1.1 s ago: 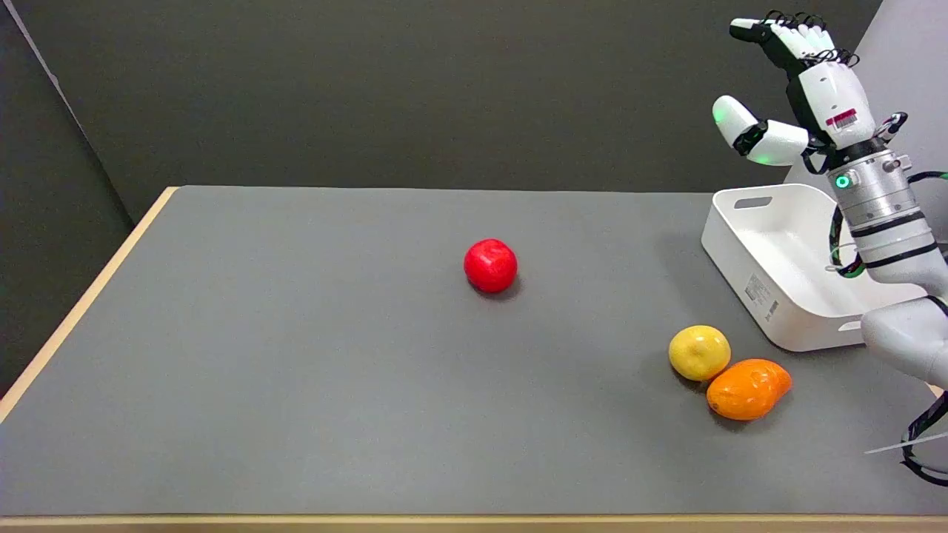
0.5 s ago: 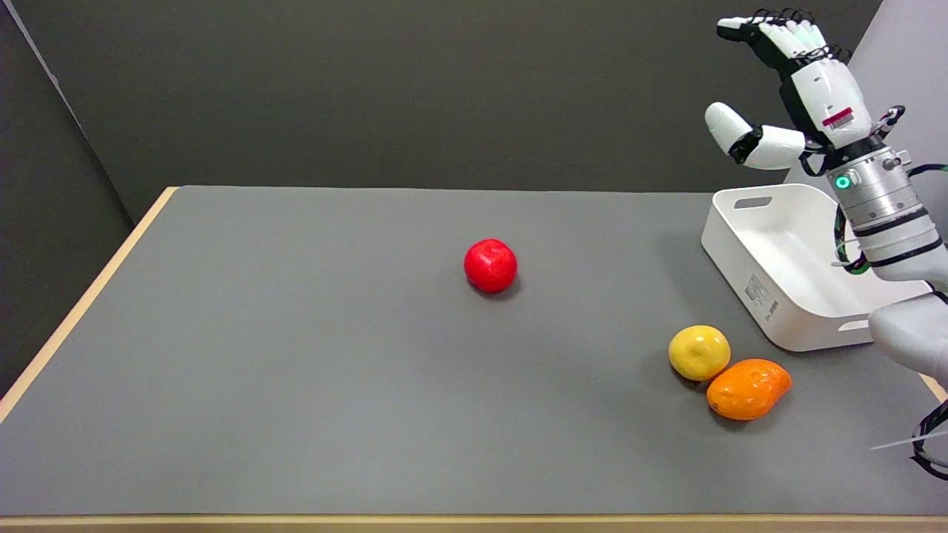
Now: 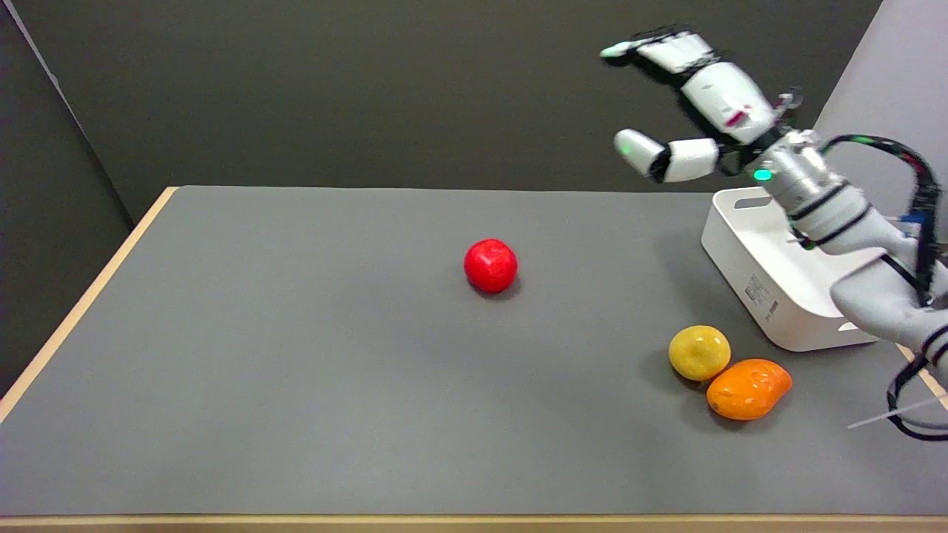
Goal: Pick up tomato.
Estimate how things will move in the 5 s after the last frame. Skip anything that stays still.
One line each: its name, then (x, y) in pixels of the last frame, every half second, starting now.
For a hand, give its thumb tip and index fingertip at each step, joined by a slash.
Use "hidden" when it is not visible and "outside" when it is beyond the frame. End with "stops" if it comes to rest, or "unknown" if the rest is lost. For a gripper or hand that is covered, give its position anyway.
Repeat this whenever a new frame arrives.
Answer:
white five-fingered robot hand: (619, 138)/(601, 55) (530, 197)/(499, 117) (505, 226)/(475, 153) (484, 253)/(456, 187) (464, 280)/(438, 221) (461, 284)/(438, 229) (466, 288)/(443, 234) (472, 287)/(447, 231) (478, 291)/(447, 236) (480, 293)/(447, 242) (483, 295)/(447, 247)

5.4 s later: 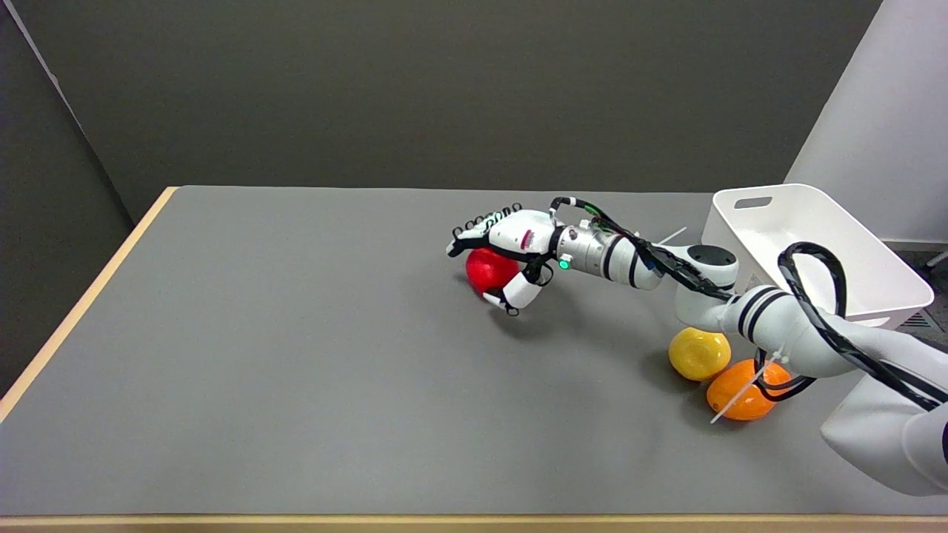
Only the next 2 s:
red tomato: (492, 268) (494, 272) (497, 277) (506, 266) (527, 189)
white five-fingered robot hand: (484, 296)/(447, 252) (484, 305)/(456, 262) (486, 314)/(465, 269) (493, 304)/(474, 254) (508, 234)/(491, 180)

